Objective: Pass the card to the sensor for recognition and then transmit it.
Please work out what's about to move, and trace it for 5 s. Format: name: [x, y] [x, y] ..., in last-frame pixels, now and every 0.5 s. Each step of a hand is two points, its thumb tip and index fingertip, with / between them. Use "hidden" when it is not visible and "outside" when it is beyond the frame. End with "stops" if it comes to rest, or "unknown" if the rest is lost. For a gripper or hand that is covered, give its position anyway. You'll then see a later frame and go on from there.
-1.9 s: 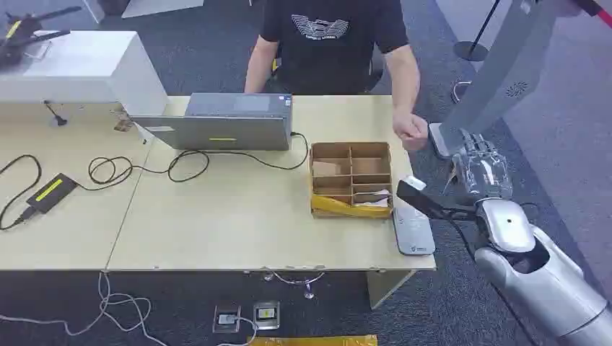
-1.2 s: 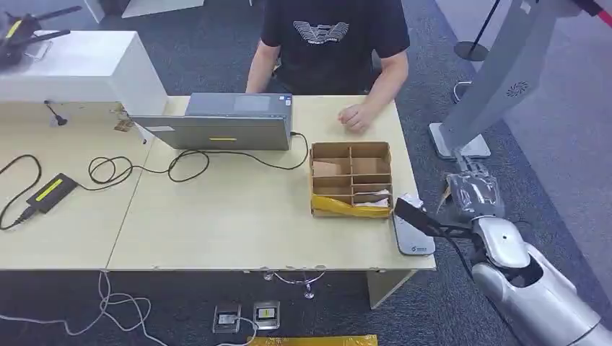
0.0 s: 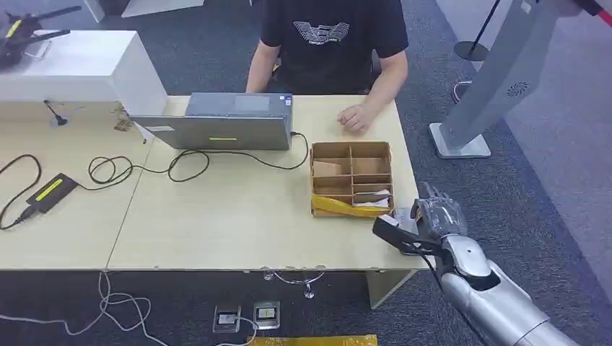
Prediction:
yellow-brown card: [418, 215] [416, 219] [417, 196] [414, 173] [411, 150] [396, 144] [378, 143] [355, 128] [339, 113] stops
right robot hand: [414, 212]/[418, 204] [411, 214]/[416, 204] [411, 193]/[418, 184] [409, 167]/[417, 158] [407, 141]/[415, 131] [395, 139]/[402, 128] [381, 143]/[385, 131] [374, 160]/[384, 126] [373, 181]/[390, 125] [374, 195]/[388, 140] [374, 209]/[387, 155]
human hand on the left: [339, 116]/[340, 121] [338, 117]/[339, 122] [338, 118]/[338, 123] [348, 106]/[354, 113] [359, 95]/[369, 103] [360, 103]/[370, 114] [358, 115]/[367, 130] [351, 114]/[356, 126] [344, 107]/[345, 116] [340, 108]/[342, 117] [337, 109]/[339, 118]

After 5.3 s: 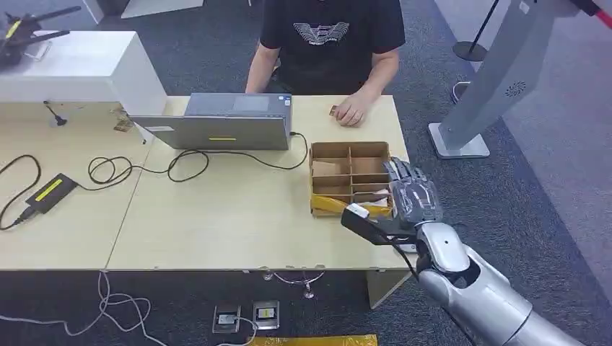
dark card: [371, 198] [371, 198] [371, 198] [371, 198] [371, 198] [371, 198] [371, 198] [371, 198] [370, 197] [366, 193] [361, 188]
right robot hand: [375, 217]/[386, 163] [371, 217]/[382, 164] [368, 216]/[377, 165] [364, 216]/[373, 165] [366, 217]/[380, 166] [357, 218]/[370, 165] [356, 218]/[369, 165] [359, 217]/[372, 166] [366, 208]/[374, 179] [368, 198]/[371, 185] [363, 192]/[366, 182]

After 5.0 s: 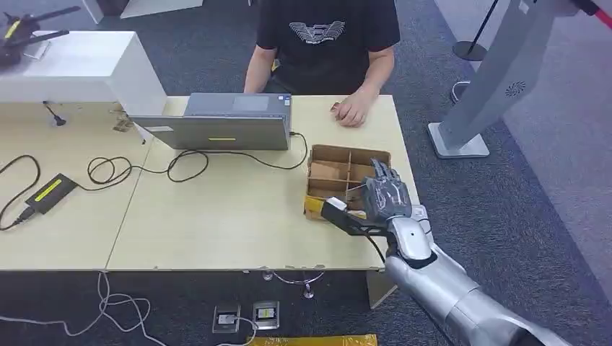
dark card: [361, 188] [355, 161] [348, 141] [342, 140] [340, 143] [345, 107] [347, 105] [345, 107] stops
right robot hand: [363, 192]/[366, 182] [359, 158]/[362, 145] [354, 137]/[358, 124] [348, 133]/[352, 121] [350, 136]/[352, 122] [350, 147]/[357, 102] [373, 145]/[386, 88] [420, 142]/[438, 88] [472, 141]/[493, 90] [522, 176]/[546, 143] [572, 212]/[598, 196]
human hand on the left: [336, 110]/[338, 119] [336, 110]/[339, 118] [339, 102]/[344, 110] [341, 111]/[350, 119] [347, 119]/[354, 129] [349, 97]/[356, 106] [350, 102]/[353, 110] [346, 106]/[350, 113] [341, 106]/[347, 114] [344, 107]/[350, 115] [347, 109]/[352, 116]

